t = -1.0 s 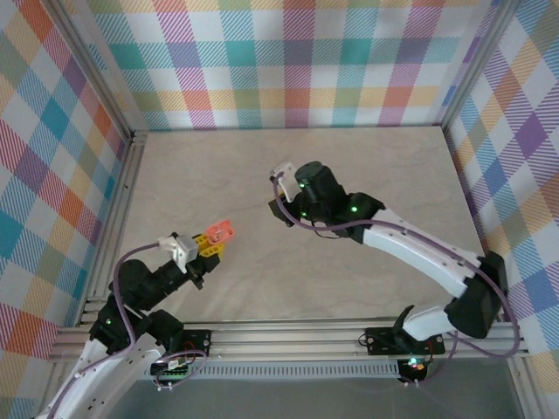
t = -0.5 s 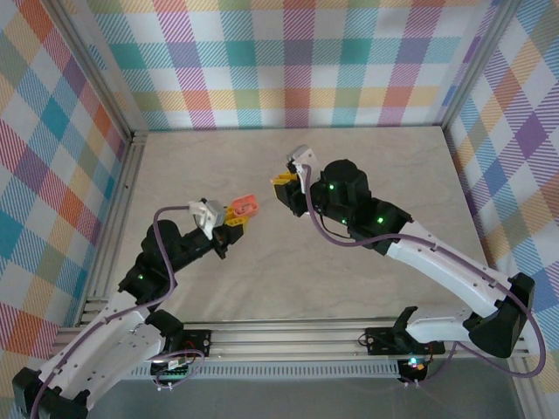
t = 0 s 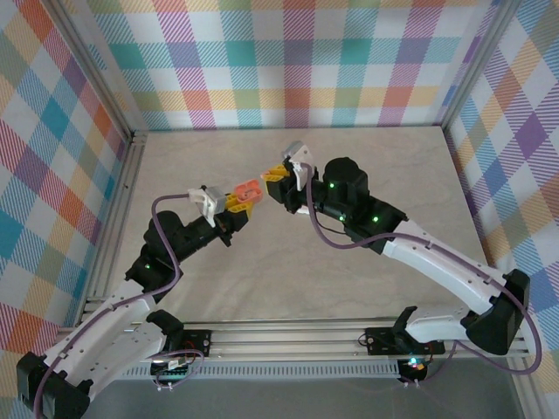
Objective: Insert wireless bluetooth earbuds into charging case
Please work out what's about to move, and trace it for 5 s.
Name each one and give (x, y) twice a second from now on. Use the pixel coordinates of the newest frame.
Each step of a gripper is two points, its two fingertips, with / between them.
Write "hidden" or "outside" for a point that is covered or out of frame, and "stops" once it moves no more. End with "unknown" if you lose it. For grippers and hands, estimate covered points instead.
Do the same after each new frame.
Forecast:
pink earbud charging case: (248, 192) (250, 191) (250, 192) (255, 195) (262, 199) (270, 202) (274, 203) (273, 202) (271, 199) (272, 200) (276, 202)
small pink earbud: (262, 178) (254, 182) (254, 187) (260, 192) (267, 198) (275, 203) (279, 204) (278, 202) (276, 200) (277, 202) (280, 203)
robot's left gripper: (247, 199)/(251, 203) (249, 198)/(253, 202) (250, 199)/(254, 203) (251, 200)/(255, 205) (258, 205)/(262, 210) (268, 206)/(270, 212) (271, 208)/(273, 214) (271, 205)/(273, 210) (268, 203)/(271, 208) (269, 205)/(272, 210) (274, 205)/(277, 211)
robot's right gripper: (267, 175)/(271, 170) (258, 183)/(262, 177) (258, 190)/(262, 183) (257, 197)/(263, 186) (275, 166)/(285, 155) (275, 175)/(283, 172) (270, 180)/(275, 178) (269, 186)/(272, 184) (273, 184)/(275, 181) (278, 176)/(283, 175) (275, 183)/(279, 184)

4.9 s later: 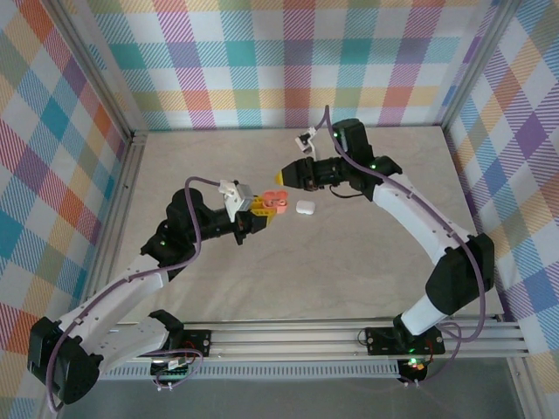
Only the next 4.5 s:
pink earbud charging case: (275, 202) (278, 202) (279, 202) (277, 208) (277, 229) (274, 237) stops
robot's left gripper: (272, 206)/(274, 211) (276, 205)/(279, 210) (277, 203)/(279, 208) (273, 204)/(276, 208) (277, 235)/(281, 236) (272, 236)/(281, 238) (258, 217)/(275, 223) (206, 183)/(236, 189) (174, 211)/(204, 210) (183, 209)/(211, 209)
robot's right gripper: (276, 180)/(281, 180) (274, 187)/(277, 188) (273, 190)/(275, 191) (308, 181)/(316, 183) (322, 192)/(335, 195) (327, 190)/(344, 192) (357, 182)/(389, 184) (375, 196)/(407, 199) (386, 199)/(418, 203) (376, 206)/(405, 208)

